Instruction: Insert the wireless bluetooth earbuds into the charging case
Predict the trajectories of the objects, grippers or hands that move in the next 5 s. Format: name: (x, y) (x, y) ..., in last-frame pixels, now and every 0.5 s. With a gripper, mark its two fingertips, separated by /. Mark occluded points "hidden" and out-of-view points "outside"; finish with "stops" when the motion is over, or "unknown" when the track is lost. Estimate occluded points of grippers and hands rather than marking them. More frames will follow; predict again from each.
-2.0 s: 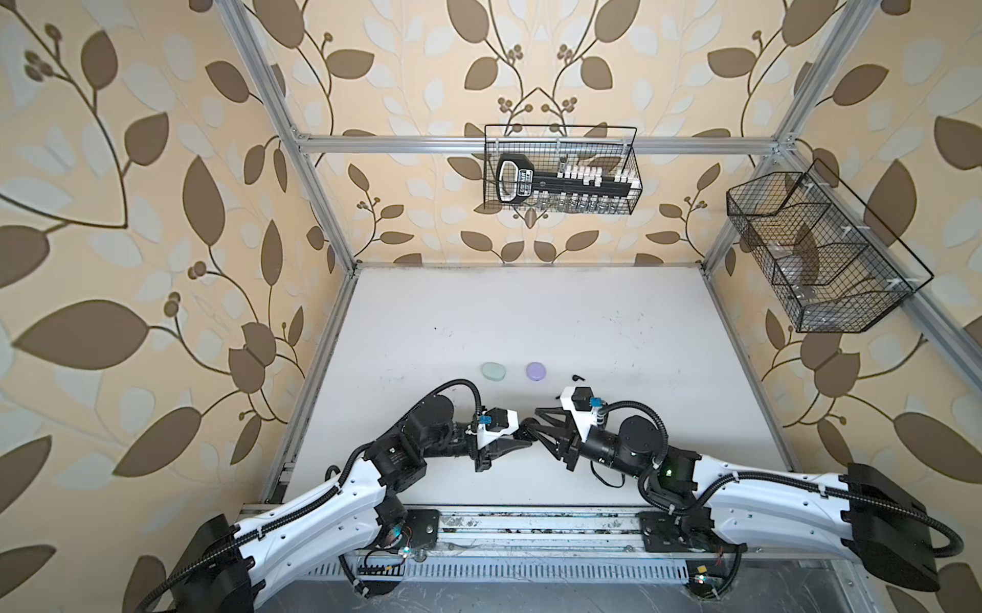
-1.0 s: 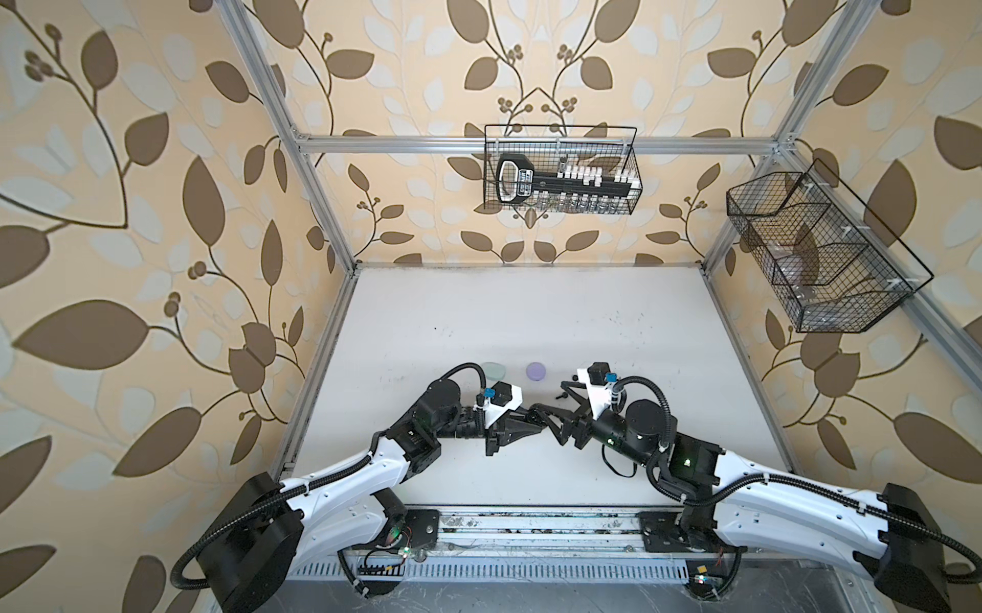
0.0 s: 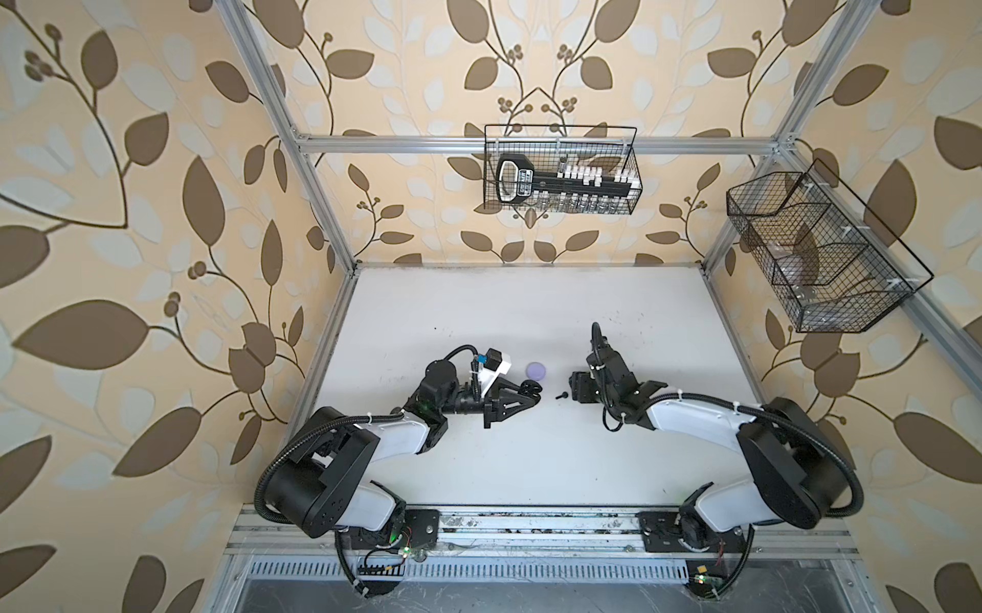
black charging case: (531, 389) (528, 389) (526, 388) (525, 388) (523, 388) (523, 388) (523, 389) (522, 389) (515, 384) stops
robot's left gripper: (532, 395)/(533, 402) (530, 394)/(531, 402) (528, 394)/(530, 402) (527, 393)/(529, 401) (526, 394)/(528, 401) (526, 394)/(528, 402) (525, 395)/(527, 402) (525, 395)/(527, 402) (516, 389)/(519, 396) (508, 379)/(512, 385) (508, 379)/(512, 386)
robot's right gripper: (571, 380)/(595, 380) (564, 375)/(583, 374) (560, 388)/(573, 386) (553, 390)/(571, 389) (559, 398)/(573, 397) (564, 400)/(577, 400) (553, 402)/(565, 400) (543, 397)/(560, 394) (529, 392)/(544, 389) (545, 400)/(565, 397) (555, 411)/(573, 408)

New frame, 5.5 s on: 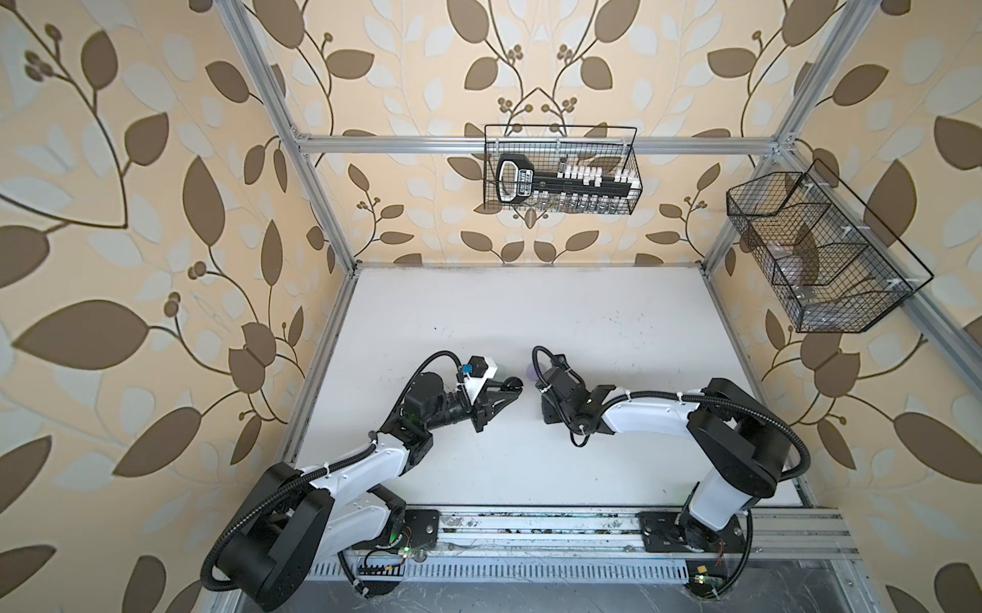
black charging case: (513, 385) (514, 386) (520, 390) (529, 397) (531, 398) (528, 395) (528, 406) (527, 408) stops
robot's left gripper: (513, 388)/(517, 394) (514, 388)/(518, 395) (520, 396)/(523, 403) (531, 400)/(533, 407) (533, 405)/(535, 412) (531, 402)/(533, 409) (529, 405)/(531, 412) (529, 416)/(531, 421) stops
robot's right gripper: (546, 403)/(561, 401) (546, 401)/(556, 399) (543, 399)/(563, 395) (543, 402)/(562, 393) (538, 395)/(554, 388) (535, 392)/(549, 387) (540, 394)/(558, 390) (562, 390)/(582, 390) (547, 400)/(568, 397) (546, 403)/(563, 400) (547, 400)/(557, 399)

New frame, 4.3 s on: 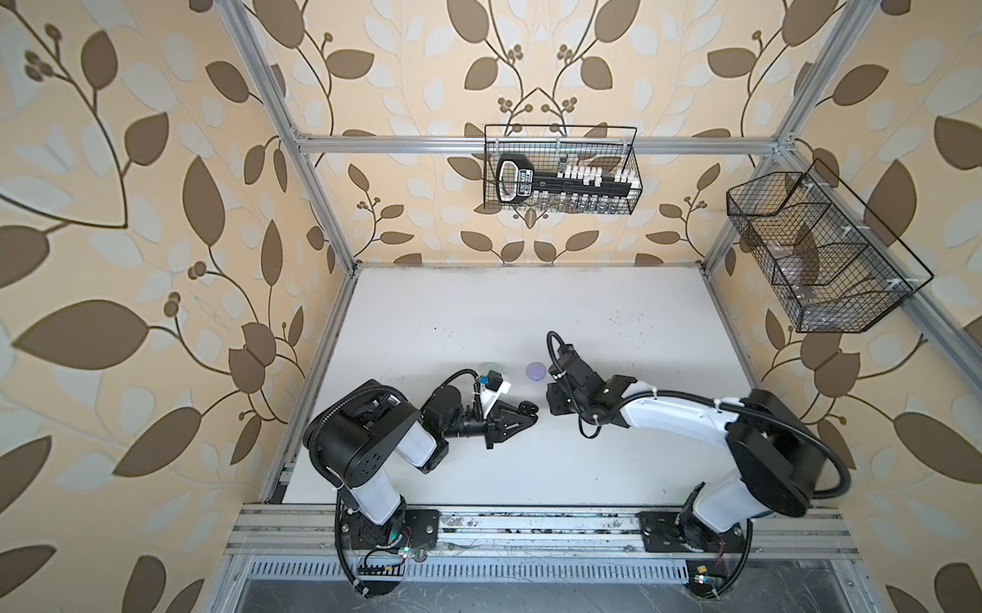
robot's right gripper: (548, 396)/(566, 394) (546, 402)/(560, 400) (548, 401)/(554, 400) (556, 401)/(560, 401) (549, 395)/(553, 394) (540, 390)/(544, 390) (535, 388)/(539, 388) stops

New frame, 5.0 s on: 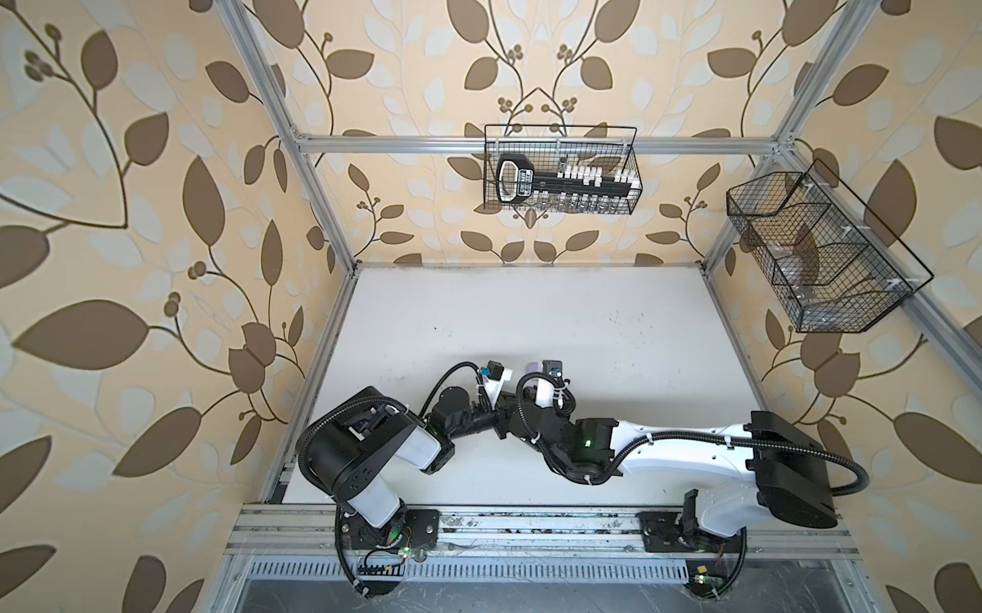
black charging case: hidden hidden hidden (526, 397) (532, 407) (533, 421) (528, 428) stops
robot's left gripper: (533, 400)/(536, 404) (529, 402)/(533, 407) (527, 402)/(531, 407) (529, 403)/(532, 408) (534, 413)/(537, 419) (536, 428)/(536, 437) (532, 434)/(532, 443) stops
robot's right gripper: (530, 390)/(532, 390) (527, 388)/(529, 388) (529, 394)/(530, 394) (540, 381)/(547, 381) (550, 405)/(568, 400) (539, 424)/(551, 411) (525, 425)/(530, 418) (525, 417)/(528, 413) (528, 419)/(530, 416) stops

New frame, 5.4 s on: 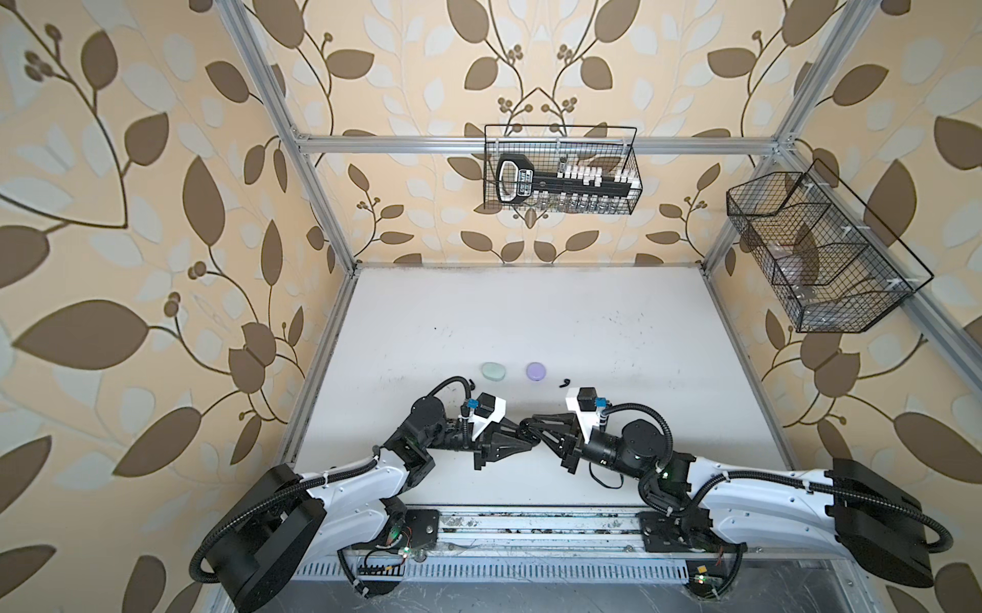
black charging case: (528, 431) (512, 409) (477, 377) (436, 347) (420, 350) stops
robot's left gripper: (531, 435)/(531, 445) (524, 422)/(526, 432) (471, 364)/(476, 368) (440, 351)/(445, 352) (416, 353)/(422, 353) (416, 357)/(421, 356) (416, 357)/(422, 357) (416, 357)/(422, 357) (420, 357)/(425, 356) stops
robot's right gripper: (530, 426)/(532, 422) (530, 409)/(540, 397) (534, 372)/(552, 364) (491, 388)/(515, 383) (461, 389)/(480, 383) (466, 385)/(475, 381) (487, 411)/(490, 410) (495, 434)/(509, 425) (509, 433)/(519, 427) (504, 430)/(517, 423) (499, 422)/(515, 414)

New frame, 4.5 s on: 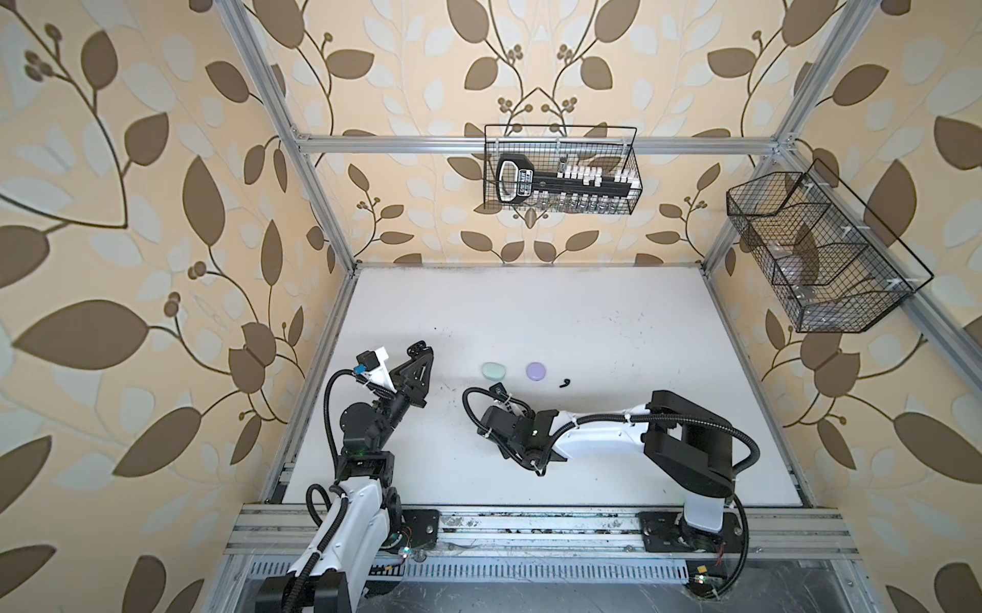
black charging case: (419, 352) (419, 352) (419, 351) (419, 351) (420, 351) (433, 353) (440, 354) (442, 354) (440, 354) (442, 355) (455, 359)
robot's left gripper: (424, 355)/(429, 356) (424, 355)/(429, 356) (423, 354)/(429, 355) (423, 354)/(429, 355) (423, 354)/(429, 355) (438, 358)/(443, 360) (449, 362)/(454, 364) (446, 358)/(451, 361) (444, 359)/(450, 361) (444, 359)/(450, 362) (462, 366)/(467, 369)
robot's right gripper: (504, 430)/(517, 423) (499, 422)/(515, 414) (495, 444)/(518, 430) (489, 439)/(511, 427) (508, 426)/(528, 419) (512, 417)/(530, 410) (492, 414)/(512, 410) (491, 420)/(509, 416) (495, 422)/(508, 419) (495, 422)/(502, 421) (506, 422)/(511, 421)

